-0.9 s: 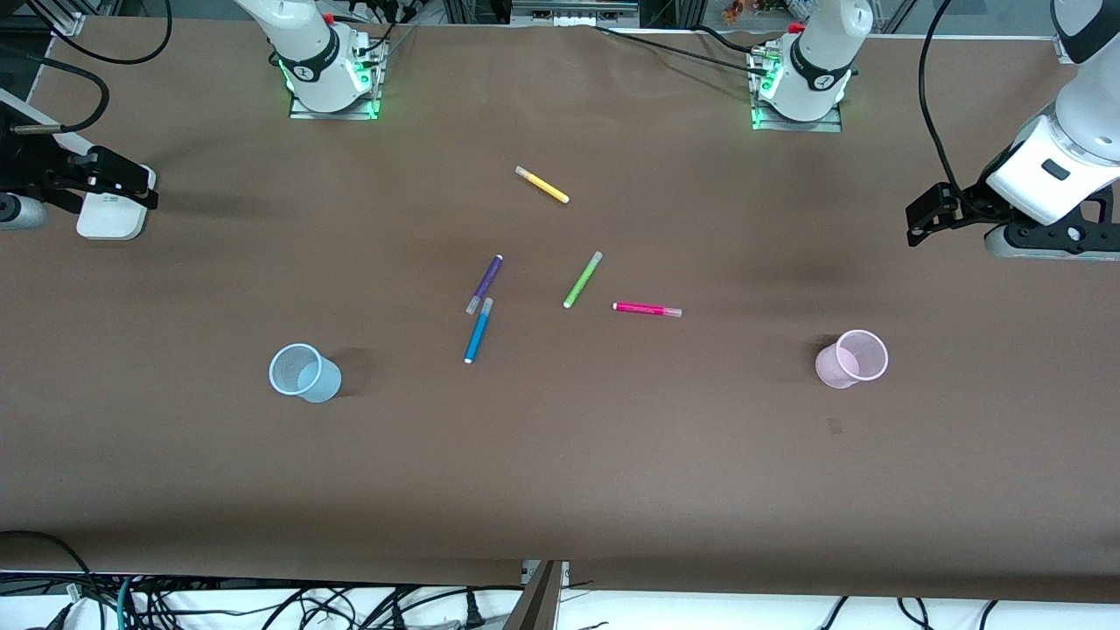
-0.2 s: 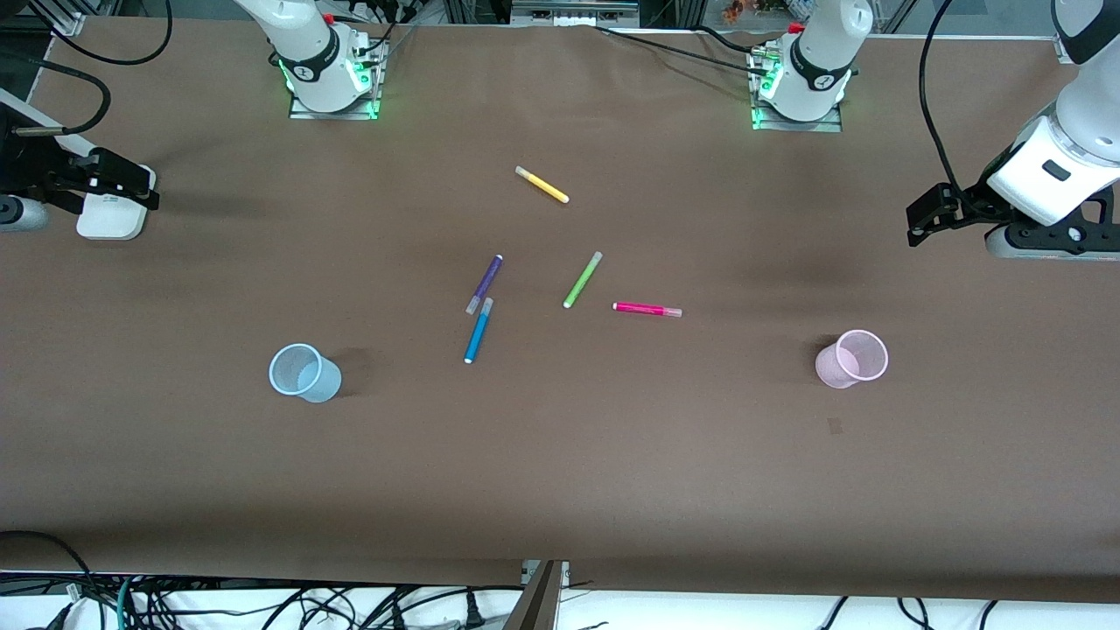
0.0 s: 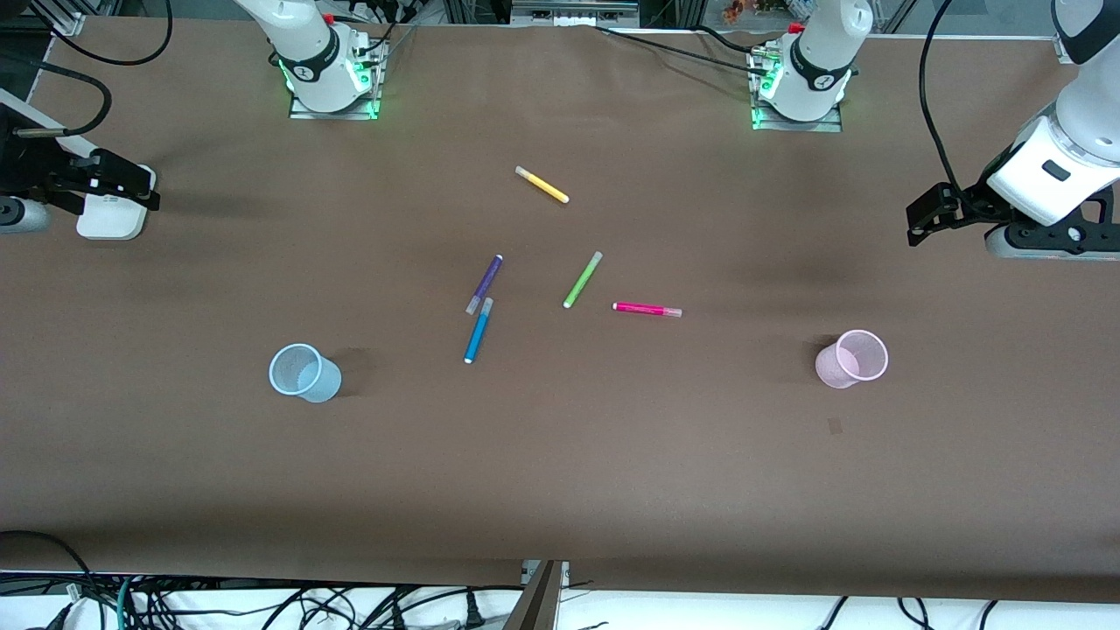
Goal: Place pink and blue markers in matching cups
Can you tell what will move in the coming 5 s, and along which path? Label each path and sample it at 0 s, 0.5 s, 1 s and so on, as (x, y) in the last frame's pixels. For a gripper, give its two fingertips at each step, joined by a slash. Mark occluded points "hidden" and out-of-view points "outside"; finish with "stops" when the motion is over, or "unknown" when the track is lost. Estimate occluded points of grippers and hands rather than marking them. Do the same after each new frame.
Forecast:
blue marker: (478, 331) (478, 331) (478, 331) (478, 331) (478, 331) (478, 331) (478, 331) (478, 331) (478, 331) (479, 337) (428, 335)
robot's left gripper: (911, 239)/(982, 241) (909, 232)/(978, 234) (893, 216)/(962, 223) (844, 216)/(901, 243) (762, 241)/(801, 278) (701, 272)/(723, 315) (680, 292)/(691, 334) (675, 299)/(684, 339) (668, 306)/(672, 325) (683, 312)/(685, 320) (752, 289)/(755, 298)
robot's right gripper: (84, 207)/(153, 204) (90, 212)/(158, 208) (151, 221)/(216, 211) (220, 254)/(282, 256) (313, 285)/(368, 300) (402, 302)/(448, 322) (437, 308)/(478, 330) (440, 328)/(479, 345) (455, 334)/(492, 348) (469, 336)/(490, 343) (449, 343)/(458, 345)

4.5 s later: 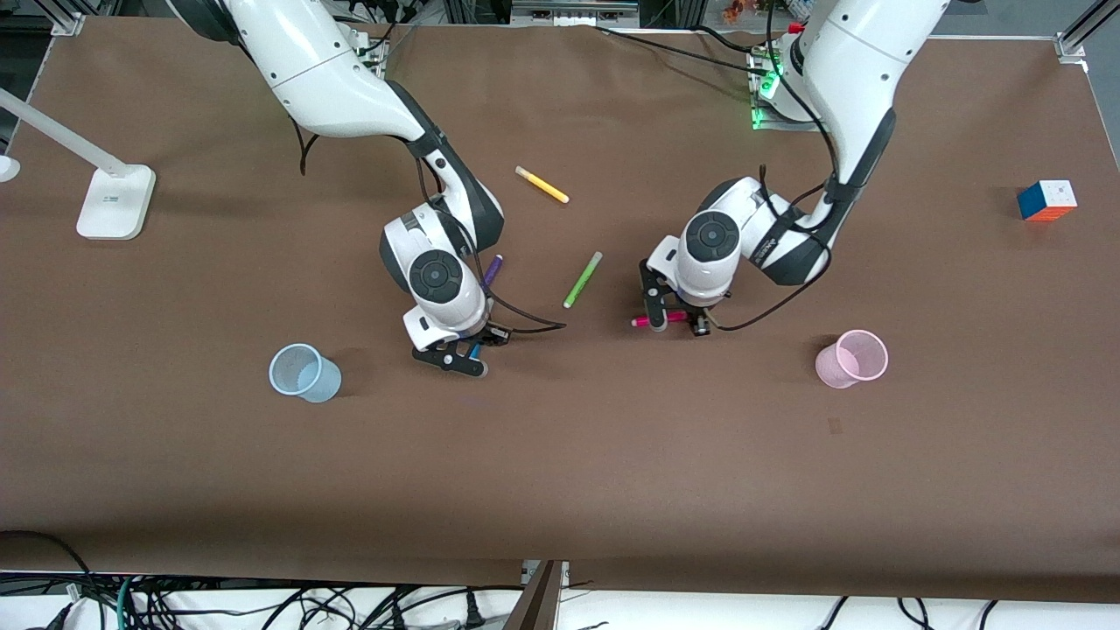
blue marker: (479, 338) (423, 335) (367, 332) (311, 329) (308, 348) (297, 347) (305, 353) (307, 364) stops
pink marker: (667, 319) hidden hidden hidden hidden (898, 336) hidden hidden hidden hidden (857, 360)
robot's left gripper: (689, 311)/(691, 318) (758, 289)/(761, 298) (856, 286)/(860, 295) (936, 292)/(942, 301) (929, 317)/(933, 326) (922, 322)/(926, 332) (913, 323)/(917, 332) (901, 308)/(918, 351) (888, 294)/(920, 339) (870, 282)/(928, 303) (884, 286)/(952, 290)
robot's right gripper: (471, 337)/(488, 342) (445, 343)/(453, 345) (351, 331)/(359, 333) (307, 337)/(313, 341) (306, 355)/(309, 360) (295, 353)/(297, 358) (302, 353)/(303, 359) (290, 346)/(296, 369) (222, 336)/(249, 348) (161, 256)/(211, 261) (117, 194)/(181, 198)

